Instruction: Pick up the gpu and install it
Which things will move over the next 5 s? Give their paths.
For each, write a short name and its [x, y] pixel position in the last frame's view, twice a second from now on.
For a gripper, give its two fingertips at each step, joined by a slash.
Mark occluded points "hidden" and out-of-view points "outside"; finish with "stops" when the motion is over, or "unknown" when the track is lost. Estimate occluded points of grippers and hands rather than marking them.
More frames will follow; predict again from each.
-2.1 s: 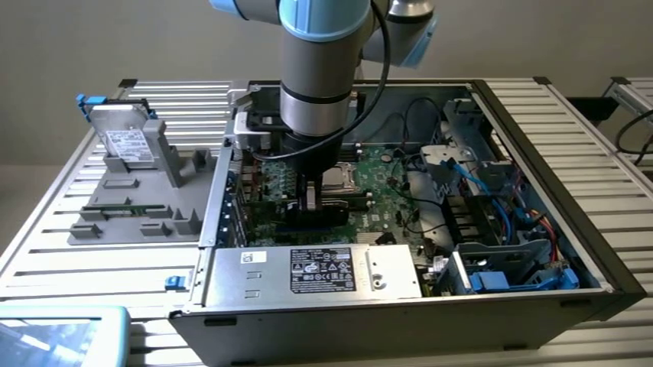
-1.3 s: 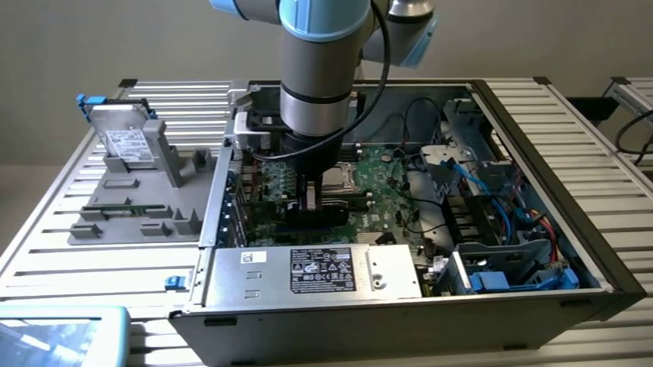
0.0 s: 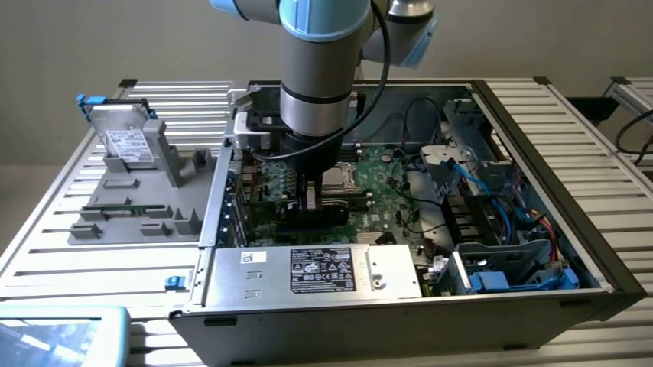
gripper: [302, 211]/[303, 221] [302, 211]/[303, 221] [302, 210]/[302, 222] [302, 206]/[303, 223] [302, 197]/[303, 214] [302, 187]/[303, 205] [302, 180]/[303, 197] [302, 180]/[303, 197] [302, 180]/[303, 197] [302, 183]/[303, 194] [302, 188]/[302, 189]

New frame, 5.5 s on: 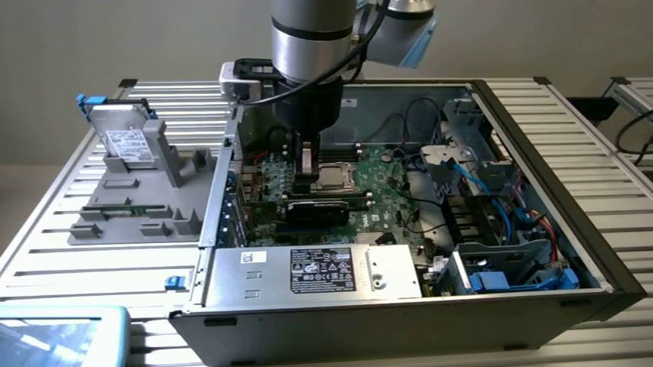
gripper: [300, 189]/[300, 190] [295, 191]/[295, 191] [293, 192]/[293, 193] [293, 195]/[293, 196] [292, 197]/[292, 198] stops

